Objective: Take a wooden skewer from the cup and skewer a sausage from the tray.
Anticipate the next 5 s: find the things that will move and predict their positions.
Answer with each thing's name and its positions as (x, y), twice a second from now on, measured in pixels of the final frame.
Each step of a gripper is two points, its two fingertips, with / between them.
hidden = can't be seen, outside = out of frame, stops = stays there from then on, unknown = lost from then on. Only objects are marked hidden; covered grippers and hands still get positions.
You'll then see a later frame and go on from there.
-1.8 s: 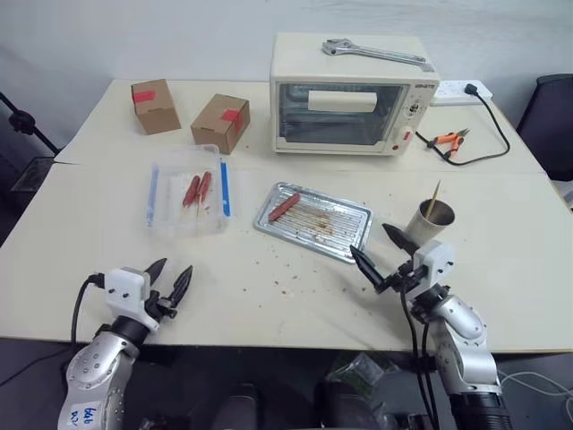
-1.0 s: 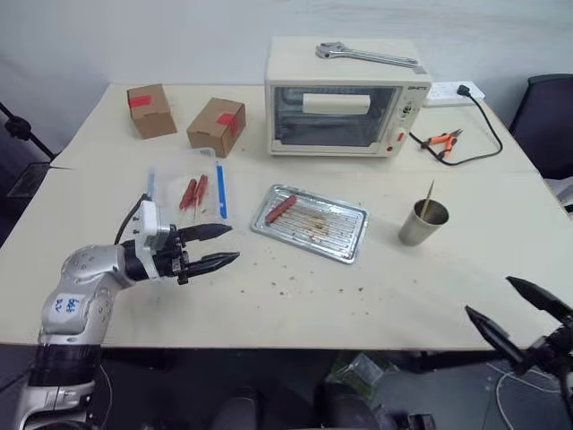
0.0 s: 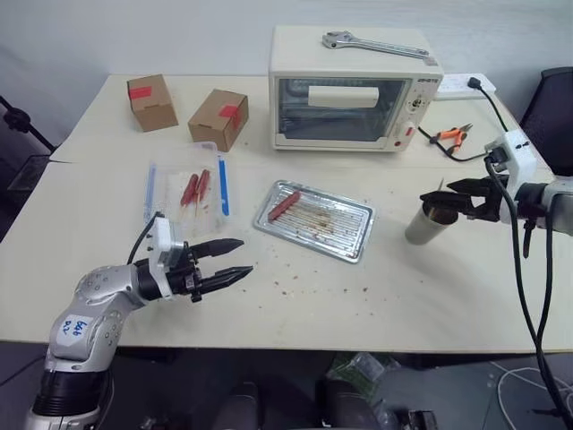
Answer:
wooden skewer: (430, 209) (451, 178) (472, 148) (377, 147) (325, 165) (318, 173) (248, 201) (177, 221) (175, 215) (182, 212) (187, 212)
red sausage: (283, 205) (283, 205) (283, 205) (286, 203) (286, 203) (287, 203) (286, 204) (284, 206) (279, 206) (272, 210) (271, 216)
left gripper: (244, 242)/(253, 267) (247, 237)/(257, 263) (250, 233)/(260, 260) (278, 197)/(297, 221) (299, 182)/(317, 200) (304, 183)/(312, 192) (240, 209)/(244, 213) (170, 230)/(174, 233) (171, 223)/(175, 225) (178, 219)/(182, 222) (185, 217)/(188, 220)
right gripper: (419, 197)/(446, 185) (448, 160)/(463, 152) (477, 123)/(481, 119) (392, 121)/(395, 118) (344, 149)/(348, 146) (348, 176)/(352, 172) (368, 237)/(376, 216) (344, 261)/(354, 224) (277, 226)/(286, 192) (263, 227)/(272, 197) (266, 228)/(274, 199)

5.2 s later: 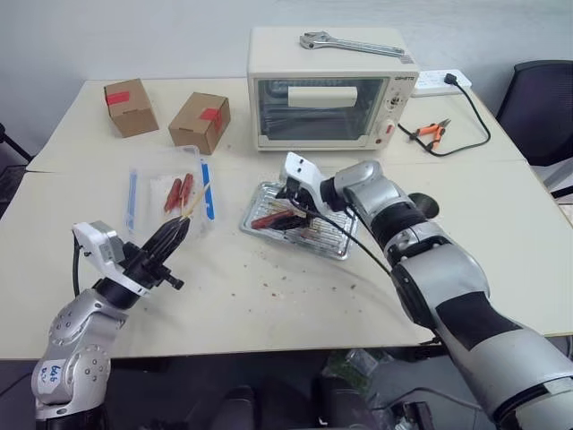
wooden skewer: (188, 213) (188, 219) (207, 238) (250, 271) (262, 271) (265, 272) (267, 275) (269, 276) (269, 275) stops
red sausage: (272, 219) (273, 221) (288, 205) (339, 259) (335, 262) (332, 269) stops
left gripper: (187, 216)/(191, 219) (188, 222)/(192, 225) (205, 239)/(208, 244) (237, 271)/(239, 276) (250, 270)/(252, 276) (252, 270)/(254, 276) (254, 273)/(255, 279) (254, 276)/(256, 281) (255, 274)/(257, 279) (259, 273)/(261, 279) (260, 273)/(261, 279)
right gripper: (268, 226)/(275, 196) (269, 228)/(272, 213) (286, 210)/(288, 201) (336, 264)/(335, 255) (331, 269)/(330, 259) stops

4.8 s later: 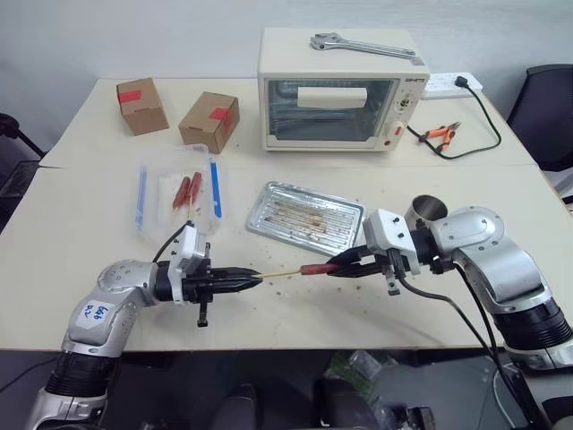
wooden skewer: (275, 274) (271, 275) (274, 275) (273, 277) (273, 277) (276, 278) (285, 274) (296, 274) (240, 249) (175, 185) (192, 192)
red sausage: (329, 268) (338, 267) (332, 271) (338, 270) (336, 271) (332, 270) (326, 267) (325, 270) (267, 234) (184, 164) (193, 173)
left gripper: (261, 273)/(263, 279) (258, 273)/(259, 279) (261, 274)/(262, 279) (260, 275)/(261, 281) (260, 275)/(261, 281) (262, 276)/(264, 281) (272, 272)/(274, 278) (283, 273)/(284, 279) (231, 255)/(233, 259) (174, 191)/(177, 193) (172, 196)/(195, 205)
right gripper: (327, 273)/(325, 263) (335, 272)/(334, 262) (329, 278)/(327, 268) (334, 276)/(332, 266) (333, 277)/(331, 266) (329, 276)/(328, 266) (323, 273)/(321, 263) (319, 279)/(316, 264) (349, 293)/(351, 249) (348, 255)/(370, 211) (348, 267)/(372, 223)

